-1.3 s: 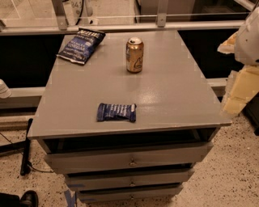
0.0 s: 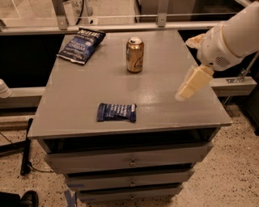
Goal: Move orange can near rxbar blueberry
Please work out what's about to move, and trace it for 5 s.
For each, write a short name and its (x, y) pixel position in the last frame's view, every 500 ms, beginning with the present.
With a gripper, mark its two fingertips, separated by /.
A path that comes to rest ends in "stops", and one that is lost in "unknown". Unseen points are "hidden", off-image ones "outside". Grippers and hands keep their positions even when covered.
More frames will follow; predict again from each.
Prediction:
orange can: (135, 55) (135, 55) (135, 55) (135, 55) (135, 55) (136, 56) (138, 57) (142, 61) (145, 65) (146, 69) (143, 76)
robot gripper: (178, 98)/(186, 42) (160, 87)/(173, 41) (142, 76)/(159, 39) (130, 70)/(147, 38) (122, 64)/(137, 39) (125, 59)/(133, 45) (128, 58)/(134, 49) (133, 61)/(138, 52) (136, 66)/(140, 55) (137, 70)/(141, 58) (135, 79)/(139, 66)

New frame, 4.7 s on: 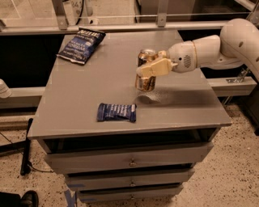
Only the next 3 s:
orange can: (146, 70) (141, 79) (138, 83) (136, 84) (132, 78) (128, 81) (129, 80)
robot gripper: (137, 72)/(142, 59) (133, 82)/(137, 69) (131, 87)/(134, 73) (129, 89)/(131, 73) (128, 85)/(128, 67) (138, 90)/(127, 61) (146, 91)/(134, 57)

